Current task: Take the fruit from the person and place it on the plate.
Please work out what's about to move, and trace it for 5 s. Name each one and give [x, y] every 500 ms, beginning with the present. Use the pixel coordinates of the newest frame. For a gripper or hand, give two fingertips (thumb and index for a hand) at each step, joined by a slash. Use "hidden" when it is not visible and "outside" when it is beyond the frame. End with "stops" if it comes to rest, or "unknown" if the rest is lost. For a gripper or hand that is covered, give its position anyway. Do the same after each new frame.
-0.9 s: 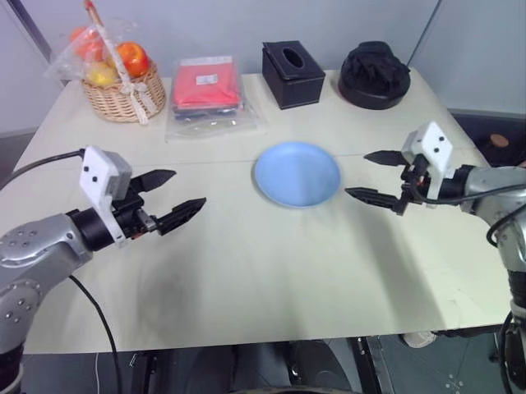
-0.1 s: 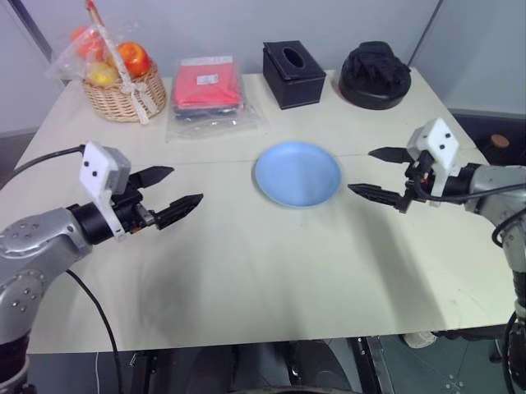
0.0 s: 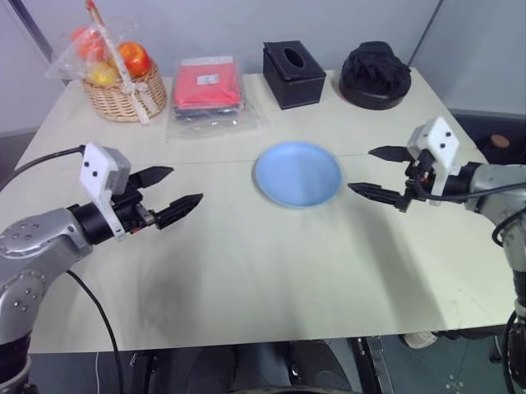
yellow mango: hidden hidden [343, 25] [287, 74] [279, 80] [285, 72] [284, 68] [280, 80] [276, 93] [278, 123] [285, 141]
left gripper: [173, 168]/[203, 195] [174, 166]/[204, 192] [174, 165]/[203, 191] [177, 167]/[206, 193] [203, 143]/[228, 167] [245, 106]/[262, 127] [271, 84]/[288, 104] [273, 95]/[290, 112] [274, 106]/[292, 120] [277, 131]/[294, 142] [280, 145]/[296, 159]
right gripper: [368, 152]/[348, 185] [368, 151]/[347, 184] [368, 153]/[347, 185] [377, 113]/[354, 140] [371, 129]/[350, 154] [364, 152]/[343, 179] [359, 166]/[338, 195] [359, 163]/[336, 192] [359, 160]/[335, 190] [360, 152]/[333, 184] [362, 160]/[335, 192]
human hand: outside outside outside [281, 81]/[241, 76] [287, 76]/[244, 70] [293, 69]/[250, 62] [302, 64]/[262, 59] [343, 72]/[315, 72] [385, 79]/[368, 85] [460, 135]/[452, 147] [477, 154]/[463, 153]

